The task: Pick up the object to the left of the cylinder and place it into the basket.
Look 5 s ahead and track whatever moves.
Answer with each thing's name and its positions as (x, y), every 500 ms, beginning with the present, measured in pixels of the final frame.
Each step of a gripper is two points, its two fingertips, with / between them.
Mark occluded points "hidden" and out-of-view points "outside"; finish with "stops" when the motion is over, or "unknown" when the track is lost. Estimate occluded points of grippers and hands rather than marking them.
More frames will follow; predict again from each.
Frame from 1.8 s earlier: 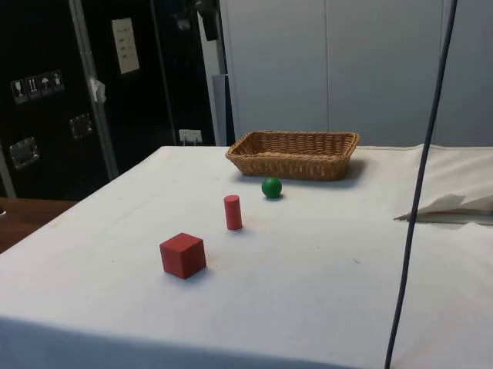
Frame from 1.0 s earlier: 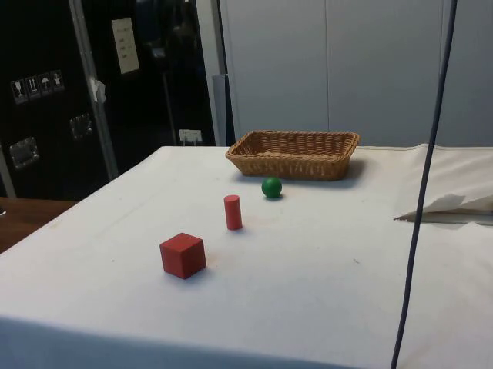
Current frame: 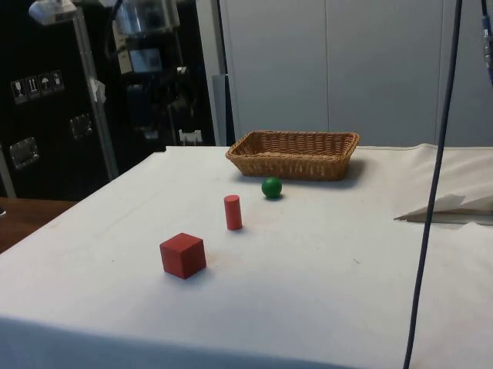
red cube: (183, 255) (183, 255) (183, 255) (183, 255) (183, 255) (183, 255) (179, 258) (175, 260) (174, 248) (182, 213) (189, 195)
robot gripper: (158, 150)/(187, 130) (157, 190)/(187, 165) (156, 224)/(189, 195) (155, 247)/(191, 217) (158, 264)/(196, 233) (159, 271)/(197, 239) (159, 273)/(191, 244) (160, 273)/(184, 247) (160, 260)/(183, 234) (167, 225)/(190, 201) (175, 207)/(197, 184)

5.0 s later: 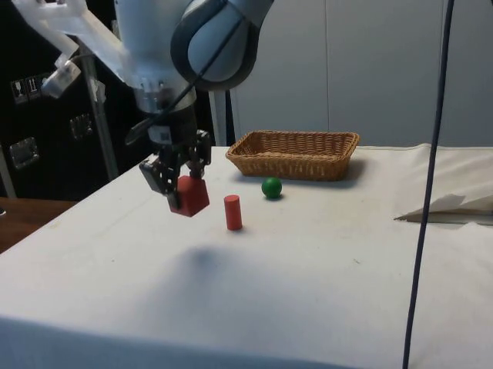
red cube: (189, 195) (196, 165) (213, 158) (236, 152) (253, 148) (267, 143) (271, 138) (276, 133) (282, 131) (288, 132) (289, 140)
robot gripper: (175, 207)/(197, 184) (182, 175)/(203, 155) (200, 168)/(220, 148) (224, 161)/(243, 144) (242, 157)/(260, 140) (257, 151)/(273, 135) (261, 145)/(278, 131) (266, 140)/(283, 126) (272, 138)/(290, 125) (279, 139)/(296, 125) (280, 146)/(297, 132)

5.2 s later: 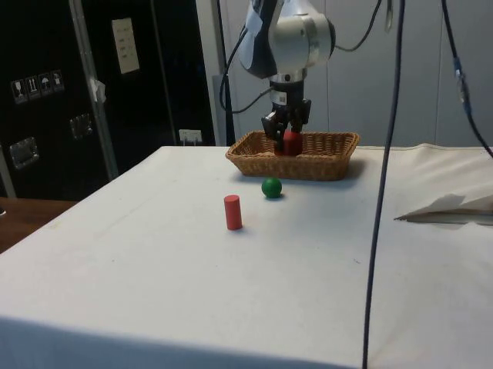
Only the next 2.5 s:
robot gripper: (280, 150)/(297, 136) (273, 144)/(294, 131) (267, 139)/(292, 126) (259, 128)/(286, 117) (247, 112)/(276, 102) (230, 97)/(259, 89)

